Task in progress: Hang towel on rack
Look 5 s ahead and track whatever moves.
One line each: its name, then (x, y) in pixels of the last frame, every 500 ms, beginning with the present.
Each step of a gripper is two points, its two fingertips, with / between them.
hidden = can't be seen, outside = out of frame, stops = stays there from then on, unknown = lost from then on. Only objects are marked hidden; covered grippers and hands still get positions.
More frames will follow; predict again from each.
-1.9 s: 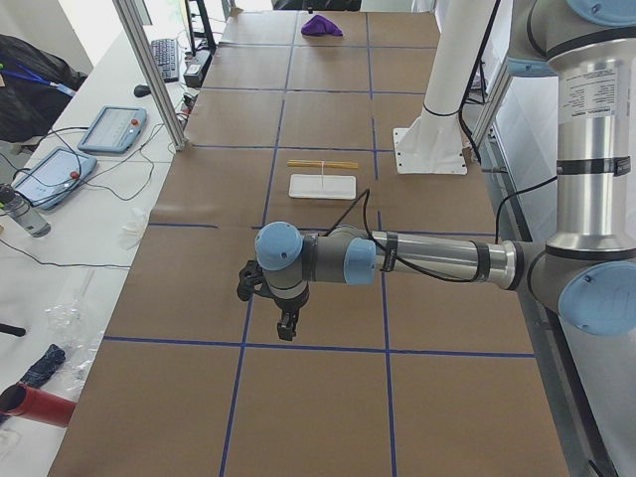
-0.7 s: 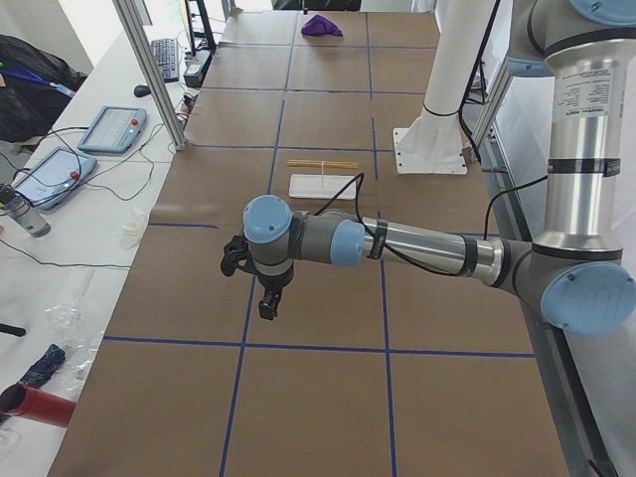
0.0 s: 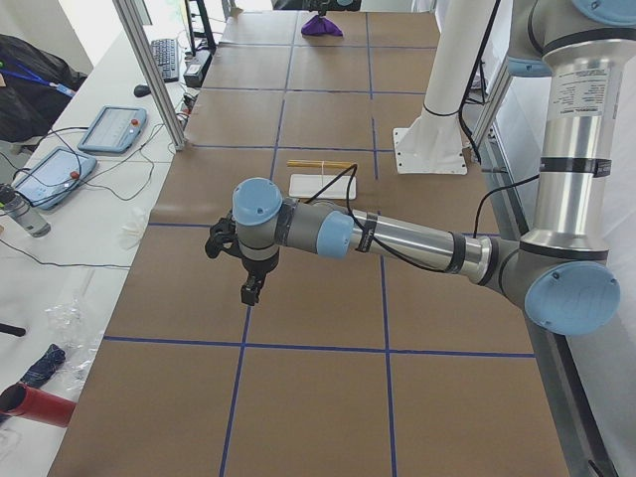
purple towel: (321, 27) (321, 27) (310, 33) (298, 41) (289, 47) hidden hidden hidden hidden (300, 115) (301, 121)
left gripper: (247, 304)/(252, 299) (247, 302)/(252, 297) (241, 283)/(246, 278) (233, 260)/(238, 256) (235, 222)/(240, 219) (262, 148)/(267, 146) (283, 95)/(288, 93) (288, 95)/(293, 93) (294, 95)/(299, 93) stops
right gripper: (320, 16)/(325, 15) (319, 16)/(322, 16) (308, 19)/(311, 19) (295, 22)/(298, 22) (287, 31)/(290, 31) (292, 54)/(295, 54) (297, 70)/(300, 70) (301, 72)/(304, 72) (305, 74)/(308, 74) (308, 76)/(312, 76) (311, 78)/(316, 77)

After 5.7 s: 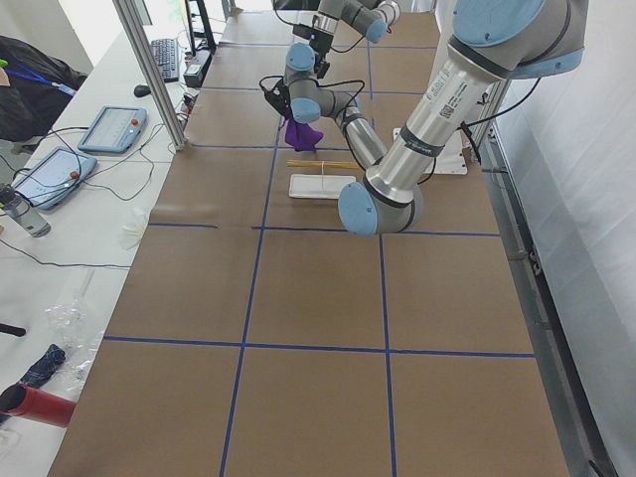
purple towel: (302, 130) (308, 141) (310, 153) (307, 163) (298, 170) hidden hidden (296, 172) stops
left gripper: (298, 99)/(301, 98) (298, 116)/(301, 115) (296, 138)/(299, 138) (296, 161)/(299, 160) (297, 182)/(300, 180) (297, 197)/(303, 194) (287, 233)/(294, 229) (270, 287)/(276, 281) (269, 321)/(273, 315) (279, 339)/(282, 333) (288, 358)/(290, 352)
right gripper: (314, 80)/(322, 79) (304, 68)/(312, 67) (299, 61)/(304, 58) (296, 53)/(300, 48) (295, 42)/(298, 38) (296, 33)/(299, 29) (303, 25)/(306, 21) (314, 16)/(317, 13) outside outside outside

